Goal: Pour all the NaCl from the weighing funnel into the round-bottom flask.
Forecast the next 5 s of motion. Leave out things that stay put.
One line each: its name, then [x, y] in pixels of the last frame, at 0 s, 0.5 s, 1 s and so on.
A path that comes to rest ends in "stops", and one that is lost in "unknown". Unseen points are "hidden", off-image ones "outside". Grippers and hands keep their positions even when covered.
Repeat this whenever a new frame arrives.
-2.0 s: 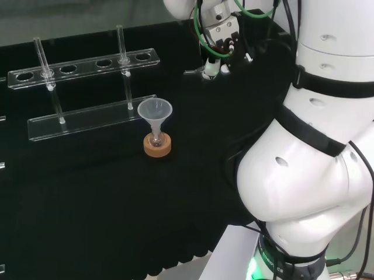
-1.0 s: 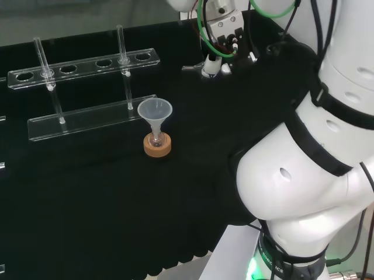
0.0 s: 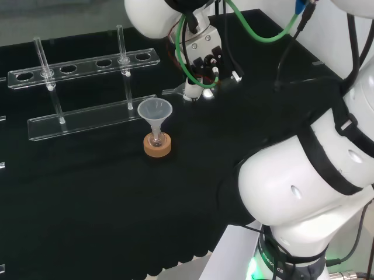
glass weighing funnel: [188, 91] [185, 95] [181, 95] [182, 96] [181, 97] [181, 98] [180, 98] [179, 98] [178, 98] [175, 98] [178, 96]

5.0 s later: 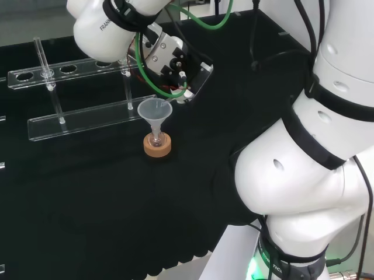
glass weighing funnel: [178, 96] [191, 87] [210, 79] [187, 84] [174, 86] [175, 89] [174, 93] [172, 97] [169, 96] [166, 94] [171, 95]
robot's hand: [191, 97] [205, 89] [223, 82] [200, 90] [183, 91] [186, 94] [186, 98] [184, 101] [184, 100] [174, 86] [190, 88]

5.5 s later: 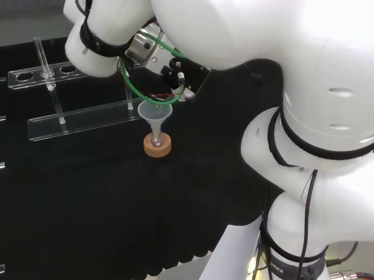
robot's hand: [192, 91] [179, 94] [184, 91] [182, 89] [181, 89] [179, 89] [176, 86] [175, 82] [177, 81] [182, 79] [186, 76]

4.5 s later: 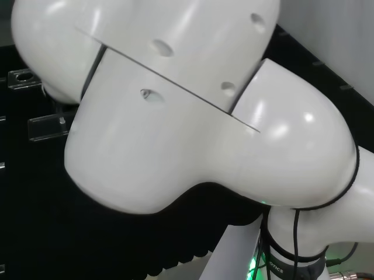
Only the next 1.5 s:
robot's hand: [182, 79] [186, 76] [190, 74] [195, 71]

